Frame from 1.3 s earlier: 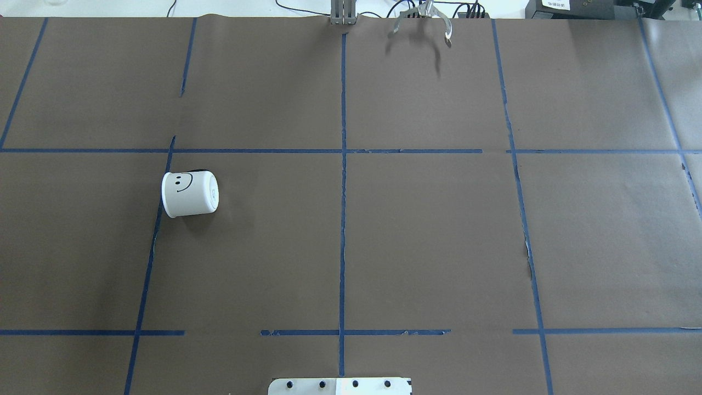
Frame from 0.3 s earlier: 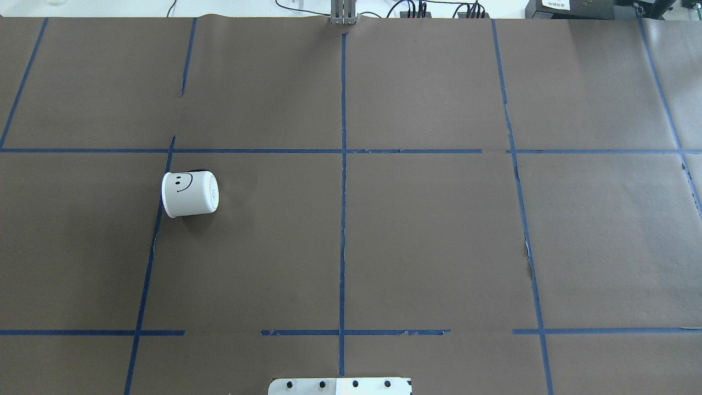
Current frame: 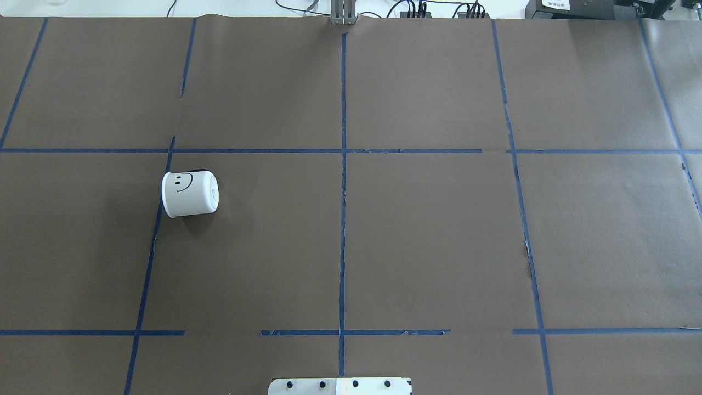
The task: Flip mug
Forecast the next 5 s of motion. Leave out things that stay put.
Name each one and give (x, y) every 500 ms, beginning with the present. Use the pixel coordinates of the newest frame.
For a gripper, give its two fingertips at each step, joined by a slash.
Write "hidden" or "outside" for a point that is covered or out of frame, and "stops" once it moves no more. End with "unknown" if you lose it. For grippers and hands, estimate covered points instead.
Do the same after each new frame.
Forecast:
white smiley mug: (191, 193) (191, 193) (191, 193) (191, 193) (191, 193) (191, 193) (191, 193) (197, 193) (220, 200) (243, 190) (264, 178)
robot's left gripper: outside (9, 104)/(41, 107) (60, 136)/(84, 127) (90, 151)/(106, 135) (136, 167)/(148, 149) (166, 185)/(178, 167) (176, 186)/(188, 170) (193, 180)/(194, 177) (218, 186)/(219, 184) (244, 173)/(246, 171) (286, 148)/(288, 147)

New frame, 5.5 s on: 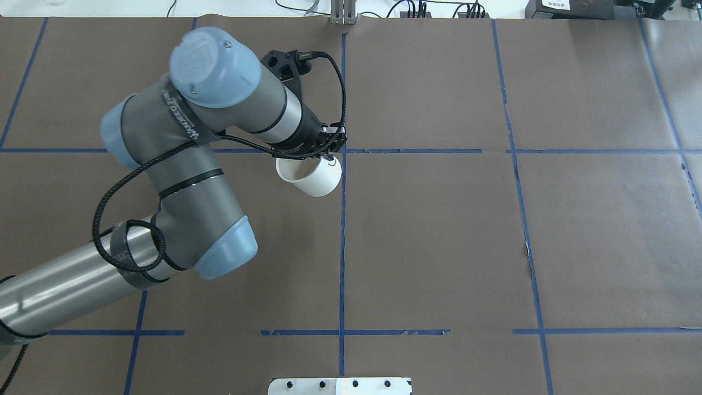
white smiley mug: (309, 172) (323, 185) (336, 197) (341, 206) (343, 213) (344, 218) stops
robot's left gripper: (326, 155)/(329, 155) (357, 171)/(360, 171) (354, 191)/(357, 191) (356, 210)/(359, 211) (356, 213)/(366, 214) (341, 198)/(385, 203) (294, 150)/(340, 160) (205, 95)/(250, 113) (87, 39)/(132, 65) outside/(9, 65) outside

